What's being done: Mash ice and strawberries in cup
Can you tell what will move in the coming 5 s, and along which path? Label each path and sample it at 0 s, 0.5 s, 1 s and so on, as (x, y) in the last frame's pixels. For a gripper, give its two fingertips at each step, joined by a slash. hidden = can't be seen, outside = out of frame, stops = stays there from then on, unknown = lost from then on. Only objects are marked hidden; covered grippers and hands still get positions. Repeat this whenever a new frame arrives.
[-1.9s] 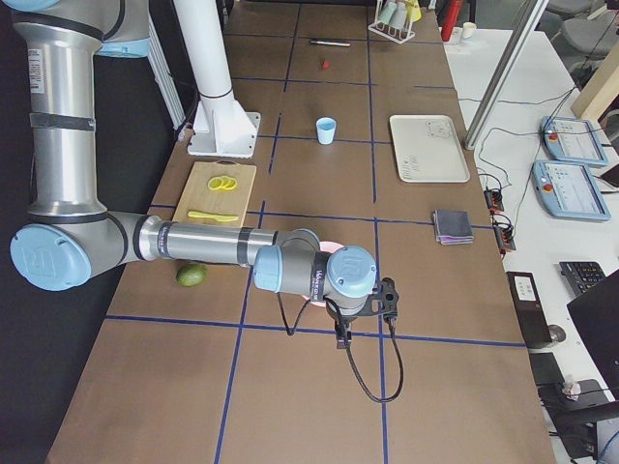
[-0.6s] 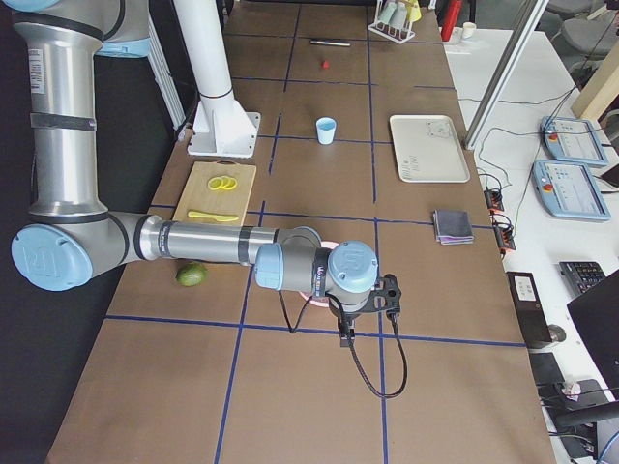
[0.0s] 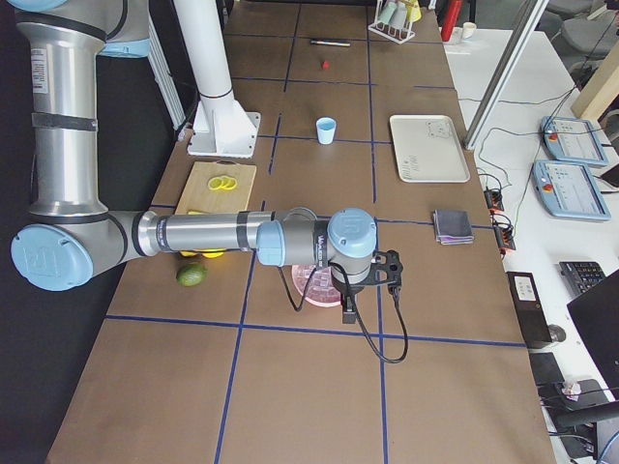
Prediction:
clear ice cube: (316, 276) (316, 276) (316, 276) (316, 276) (316, 276) (316, 276) (316, 276) (316, 271) (316, 265) (319, 250) (329, 209)
robot's right gripper: (347, 281)/(348, 316) (335, 257)/(332, 288) (328, 244)/(324, 271) (321, 248)/(319, 274) (317, 253)/(316, 274) (317, 257)/(317, 275) (318, 260)/(317, 278) (317, 261)/(317, 277) (317, 264)/(317, 271) (318, 248)/(318, 255) (337, 206)/(337, 212)

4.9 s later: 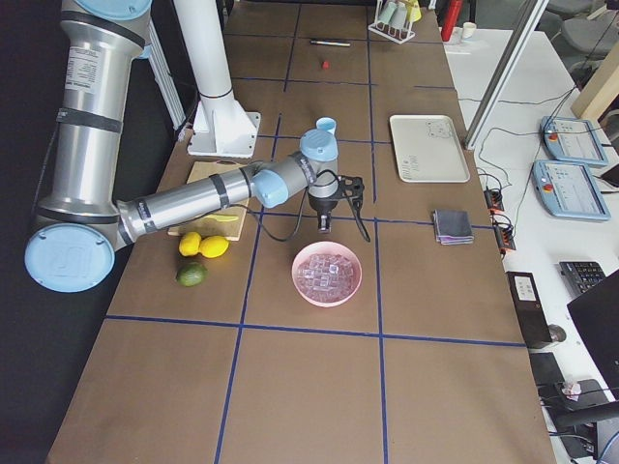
clear ice cube: (324, 230) (340, 159) (336, 141) (330, 130) (324, 120) (324, 119) (325, 120) hidden hidden hidden hidden
robot's right gripper: (327, 223)/(327, 230) (343, 156)/(343, 162) (328, 118)/(327, 123) (323, 112)/(322, 116) (324, 116)/(323, 119) (325, 116)/(324, 120) (326, 116)/(325, 121) (326, 115)/(325, 124) (329, 109)/(326, 123) (344, 111)/(341, 128) (358, 142)/(358, 162)

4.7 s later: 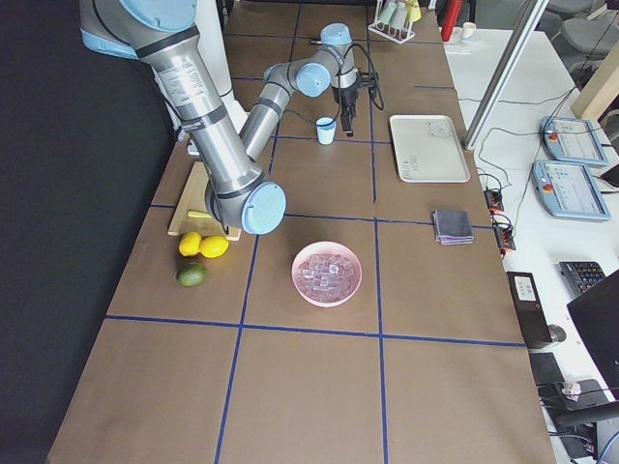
clear ice cube: (334, 270) (334, 270) (334, 270) (334, 270) (334, 270) (334, 270) (334, 270) (335, 271) (335, 272) (334, 272) (337, 251)
robot's right gripper: (353, 120)/(351, 138) (356, 162)/(357, 184) (346, 208)/(347, 234) (343, 233)/(342, 258) (341, 247)/(340, 264) (338, 253)/(337, 267) (336, 256)/(336, 271) (336, 259)/(336, 274) stops

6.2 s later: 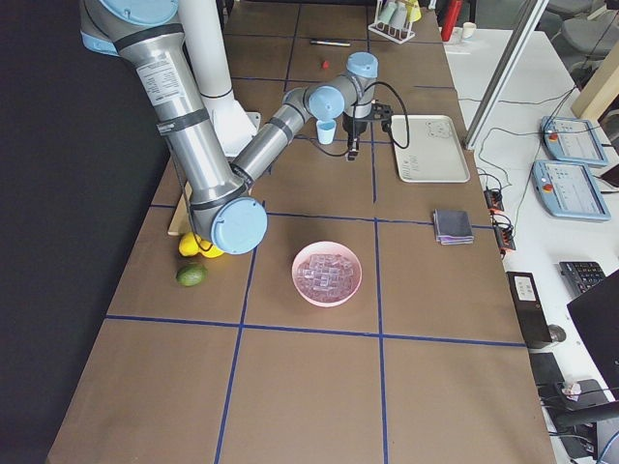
clear ice cube: (351, 158) (342, 140) (333, 122) (330, 119) (328, 121) hidden hidden hidden hidden hidden hidden
robot's right gripper: (350, 158)/(351, 163) (338, 125)/(338, 129) (332, 116)/(332, 120) (331, 118)/(330, 121) (329, 118)/(328, 122) (330, 114)/(327, 124) (331, 109)/(328, 123) (344, 111)/(343, 128) (346, 159)/(348, 180) (329, 219)/(329, 244) (327, 249)/(325, 274)

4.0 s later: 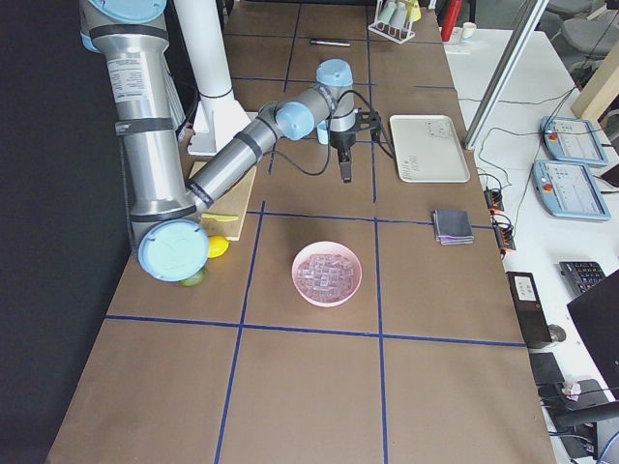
clear ice cube: (323, 285) (323, 285) (323, 285) (323, 285) (323, 285) (323, 285) (325, 280) (329, 265) (341, 198) (344, 146) (335, 117)
robot's right gripper: (346, 161)/(347, 183) (329, 221)/(328, 246) (327, 250)/(325, 275) (326, 262)/(324, 286) (325, 266)/(322, 290) (324, 269)/(322, 289) (324, 276)/(323, 285) (331, 262)/(330, 269) (349, 194)/(348, 199) (344, 137)/(344, 141) (335, 115)/(335, 119)

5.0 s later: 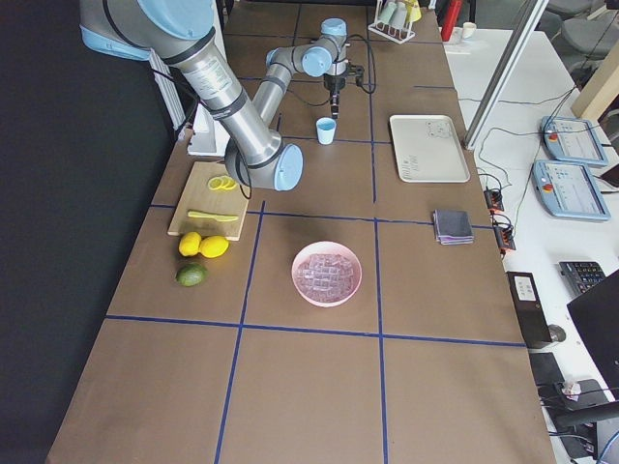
robot's left gripper: outside outside outside outside outside outside/(349, 5) (343, 20)/(343, 27) (334, 41)/(335, 49) (326, 54)/(326, 63) (323, 59)/(324, 68) (324, 60)/(324, 68)
robot's right gripper: (335, 115)/(335, 119) (328, 115)/(328, 119) (328, 116)/(328, 120) (328, 111)/(327, 122) (332, 106)/(332, 120) (348, 119)/(350, 134) (362, 148)/(367, 167) (370, 177)/(378, 198) (368, 198)/(377, 223) (365, 209)/(374, 235) (365, 211)/(373, 237)

